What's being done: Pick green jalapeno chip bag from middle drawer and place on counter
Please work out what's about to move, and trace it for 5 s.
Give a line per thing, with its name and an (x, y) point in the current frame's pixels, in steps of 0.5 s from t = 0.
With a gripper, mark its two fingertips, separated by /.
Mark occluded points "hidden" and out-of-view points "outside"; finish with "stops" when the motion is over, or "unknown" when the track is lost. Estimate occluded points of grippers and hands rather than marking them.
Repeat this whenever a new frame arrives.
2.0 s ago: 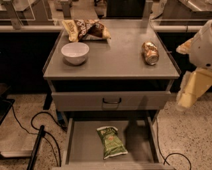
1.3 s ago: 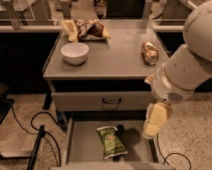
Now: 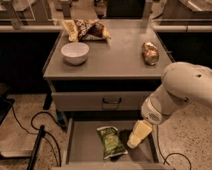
robot gripper: (131, 146)/(143, 108) (128, 149)/(141, 112) (122, 155)/(135, 120) (118, 158)/(131, 125) (115, 159)/(129, 127) (111, 160)/(125, 130) (107, 158)/(123, 130) (104, 156)/(120, 130) (99, 156)/(117, 131) (100, 155)/(118, 131) (104, 154)/(120, 130)

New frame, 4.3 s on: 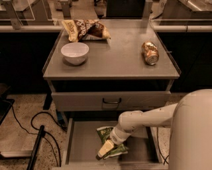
green jalapeno chip bag: (112, 142) (112, 142) (112, 142) (111, 142) (111, 142) (110, 142) (111, 142) (111, 143) (111, 143) (112, 141) (114, 137)
robot gripper: (99, 156)/(117, 131) (103, 154)/(119, 130) (103, 155)/(120, 131) (103, 156)/(119, 133) (106, 154)/(117, 136) (108, 151)/(115, 139) (112, 148)/(114, 142) (112, 148)/(113, 143) (112, 147)/(113, 142) (113, 145)/(114, 140) (115, 141)/(116, 136)

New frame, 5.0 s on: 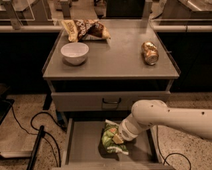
green jalapeno chip bag: (114, 137) (119, 130) (124, 120) (124, 113) (124, 106) (122, 93) (120, 75) (119, 74) (113, 70) (109, 65) (111, 59)
robot gripper: (115, 141)/(116, 136) (119, 134)/(120, 130) (124, 126)/(125, 122) (123, 119)/(125, 114) (122, 111)/(124, 106) (121, 97)/(123, 93) (119, 80)/(121, 76) (117, 78)/(119, 74) (112, 73)/(114, 69) (108, 67)/(110, 63) (110, 59)/(112, 55)

